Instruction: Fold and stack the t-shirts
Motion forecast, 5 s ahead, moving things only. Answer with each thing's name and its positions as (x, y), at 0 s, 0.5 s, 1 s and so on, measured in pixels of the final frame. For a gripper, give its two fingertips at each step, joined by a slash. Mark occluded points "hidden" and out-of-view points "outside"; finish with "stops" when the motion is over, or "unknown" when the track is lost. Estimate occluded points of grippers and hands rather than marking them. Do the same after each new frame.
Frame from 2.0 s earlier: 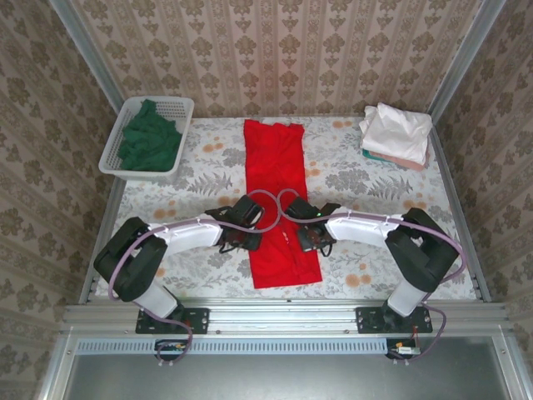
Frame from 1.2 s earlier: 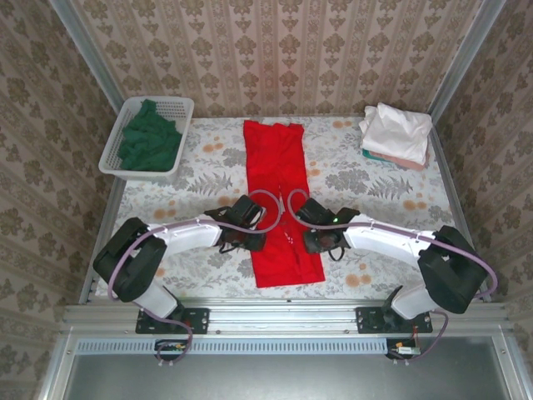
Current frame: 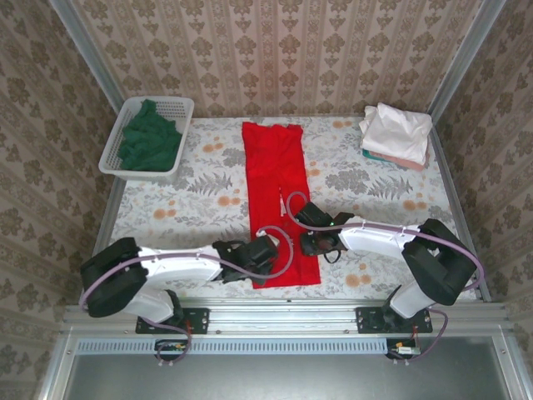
robot's left gripper: (263, 267)/(264, 268) (253, 267)/(255, 269) (253, 271)/(254, 272) (246, 272)/(246, 272) (234, 271)/(248, 278) (224, 246)/(241, 250) (222, 246)/(242, 251) (228, 272)/(247, 276) (230, 276)/(246, 278) (232, 277)/(245, 278) (234, 277)/(246, 278)
robot's right gripper: (306, 248)/(314, 246) (306, 249)/(314, 247) (301, 250)/(310, 248) (300, 249)/(309, 247) (290, 249)/(298, 247) (277, 254)/(285, 251) (266, 254)/(274, 251) (280, 279)/(286, 276) (290, 272)/(309, 265) (303, 283)/(321, 280) (306, 282)/(320, 280)

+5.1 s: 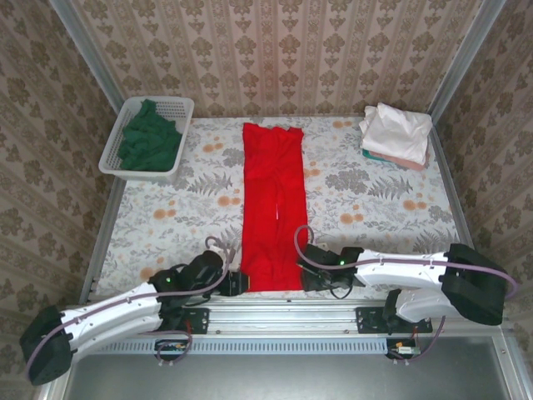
red t-shirt: (275, 210) (275, 210) (275, 210) (275, 206) (274, 197) (273, 183) (274, 177) (273, 175) (273, 175) (274, 178) (276, 181)
robot's left gripper: (236, 281)/(248, 282) (236, 285)/(248, 285) (240, 285)/(250, 285) (247, 286)/(248, 286) (252, 259)/(252, 259) (244, 209)/(244, 209) (250, 176)/(250, 176) (244, 170)/(253, 163) (230, 177)/(250, 170) (235, 208)/(249, 206) (249, 221)/(254, 221)
robot's right gripper: (306, 282)/(320, 280) (295, 281)/(309, 278) (298, 282)/(314, 279) (306, 282)/(312, 281) (299, 259)/(300, 259) (297, 204)/(297, 203) (292, 172)/(293, 172) (292, 174)/(301, 174) (279, 168)/(290, 167) (268, 179)/(280, 177) (272, 178)/(289, 173)

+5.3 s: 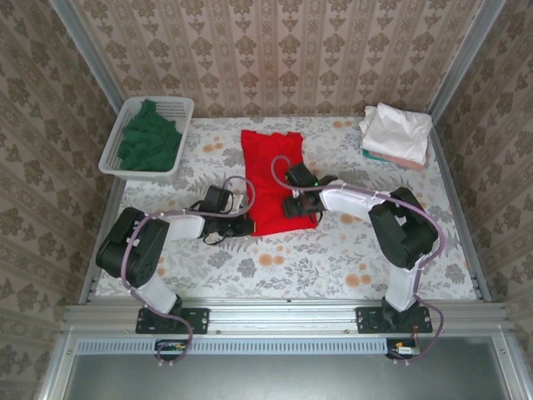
red t-shirt: (277, 183) (278, 195) (279, 198) (279, 198) (279, 198) (279, 198) (279, 198) (279, 198) (279, 198) (278, 197) (275, 193)
robot's left gripper: (254, 230)/(254, 230) (241, 234)/(254, 233) (250, 202)/(260, 202) (246, 206)/(248, 206) (230, 204)/(248, 202) (231, 246)/(251, 244) (239, 243)/(250, 241) (254, 242)/(260, 241) (253, 247)/(261, 245) (260, 248)/(260, 248) (255, 242)/(255, 242)
robot's right gripper: (287, 211)/(302, 207) (287, 234)/(303, 229) (292, 198)/(306, 196) (296, 203)/(321, 199) (306, 211)/(333, 208) (300, 243)/(319, 243) (301, 243)/(317, 243) (301, 243)/(316, 243) (300, 243)/(317, 243) (308, 243)/(312, 243) (313, 234)/(314, 234)

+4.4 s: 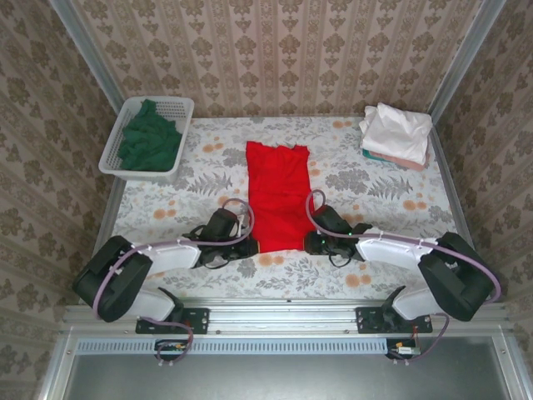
red t-shirt: (279, 198) (275, 194) (272, 189) (266, 182) stops
robot's left gripper: (258, 249)/(258, 249) (258, 241)/(258, 241) (243, 218)/(244, 218) (239, 172)/(239, 172) (245, 156)/(246, 155) (229, 160)/(237, 156) (254, 156)/(260, 155) (247, 162)/(254, 160) (244, 159)/(254, 159) (255, 185)/(262, 185) (230, 173)/(251, 169)
robot's right gripper: (307, 245)/(313, 245) (314, 240)/(315, 240) (302, 205)/(302, 205) (295, 174)/(296, 174) (296, 161)/(296, 161) (294, 155)/(305, 157) (277, 157)/(286, 157) (294, 159)/(302, 161) (279, 145)/(288, 146) (286, 157)/(294, 159) (292, 156)/(312, 159)

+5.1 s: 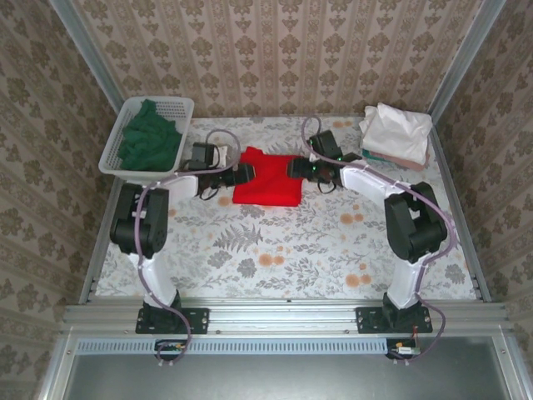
red t-shirt: (269, 178) (270, 178) (271, 178) (277, 175) (306, 157) (351, 123) (363, 121) (363, 116) (366, 110) (370, 109) (376, 121)
robot's left gripper: (232, 178)/(252, 174) (246, 184)/(258, 180) (251, 184)/(263, 181) (250, 185)/(263, 181) (230, 183)/(243, 177) (227, 187)/(240, 181) (227, 187)/(239, 181) (230, 183)/(242, 177) (234, 181)/(245, 175) (239, 176)/(250, 171) (241, 177)/(252, 171)
robot's right gripper: (292, 170)/(312, 173) (289, 183)/(306, 188) (287, 180)/(298, 184) (294, 179)/(295, 179) (319, 149)/(321, 149) (363, 108)/(365, 108) (377, 103)/(378, 103) (373, 102)/(374, 102) (380, 104)/(382, 103) (374, 93)/(375, 93) (392, 122)/(394, 122)

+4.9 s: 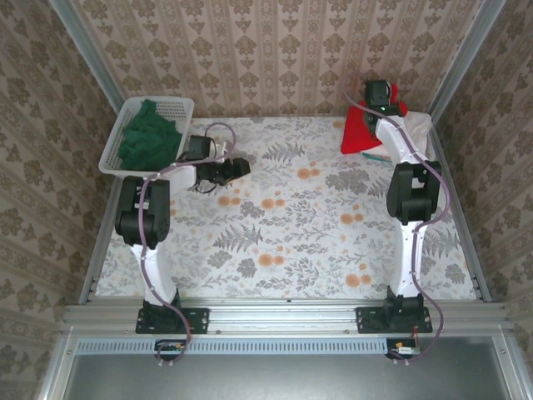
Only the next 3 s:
red t-shirt: (371, 121) (396, 122) (401, 125) (405, 128) stops
robot's left gripper: (240, 177)/(251, 171) (242, 177)/(254, 172) (242, 179)/(254, 173) (236, 170)/(255, 163) (228, 168)/(249, 163) (215, 164)/(239, 163) (192, 167)/(220, 168)
robot's right gripper: (388, 116)/(390, 116) (424, 120)/(426, 121) (425, 132)/(430, 135) (422, 123)/(440, 130) (392, 109)/(408, 113) (388, 109)/(414, 116) (338, 143)/(365, 140)

